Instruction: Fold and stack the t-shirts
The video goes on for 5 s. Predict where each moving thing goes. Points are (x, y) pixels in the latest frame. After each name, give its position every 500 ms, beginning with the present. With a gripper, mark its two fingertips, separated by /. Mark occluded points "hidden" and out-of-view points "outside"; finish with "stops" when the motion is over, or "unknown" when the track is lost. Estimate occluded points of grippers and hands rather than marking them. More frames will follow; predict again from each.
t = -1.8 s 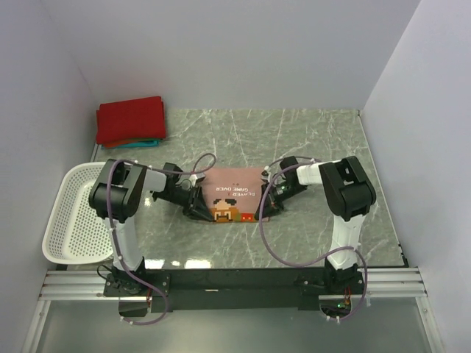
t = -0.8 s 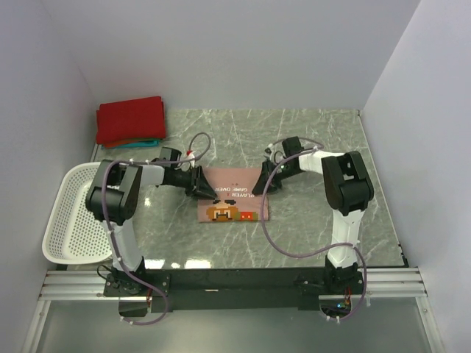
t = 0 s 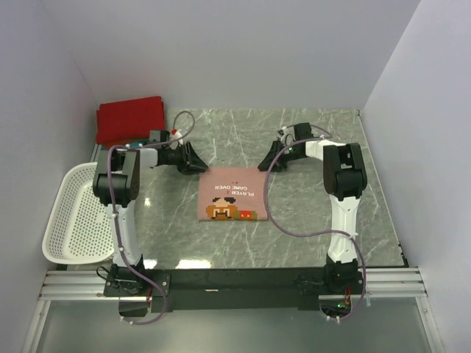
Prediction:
pink printed t-shirt: (233, 194) (233, 194) (233, 194) (233, 194) (235, 193) (237, 192) (237, 192) (233, 192) (229, 193) (228, 193) (210, 168)
robot's left gripper: (204, 170)/(208, 167) (170, 150)/(184, 146) (119, 152)/(140, 144) (123, 174)/(145, 167) (138, 187)/(155, 177) (166, 187)/(179, 174) (192, 198)/(203, 181) (202, 191)/(209, 179) (203, 188)/(208, 181) (205, 185)/(205, 184) (198, 164)/(198, 164)
robot's right gripper: (258, 168)/(260, 169) (225, 170)/(233, 166) (199, 220)/(203, 212) (198, 225)/(201, 219) (204, 218)/(204, 218) (208, 201)/(208, 201) (207, 205)/(207, 205) (197, 196)/(197, 196) (194, 196)/(194, 196) (191, 193)/(193, 191) (214, 175)/(230, 166)

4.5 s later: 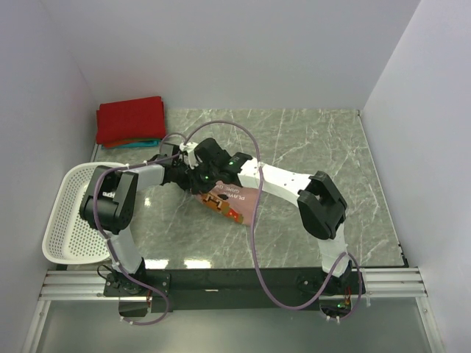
pink printed t-shirt: (228, 193) (210, 168) (194, 142) (181, 117) (178, 110) (175, 103) (173, 98) (162, 99) (150, 103) (141, 107) (135, 112)
robot's left gripper: (205, 186)/(206, 184) (198, 167)/(198, 167) (179, 124)/(179, 124) (175, 98)/(176, 98) (174, 94)/(174, 94) (172, 87)/(172, 87) (170, 80)/(170, 80) (156, 80)/(156, 80) (137, 86)/(137, 86) (125, 88)/(125, 88) (115, 98)/(116, 98)
robot's right gripper: (192, 193)/(192, 193) (211, 177)/(226, 169) (237, 175)/(253, 167) stops

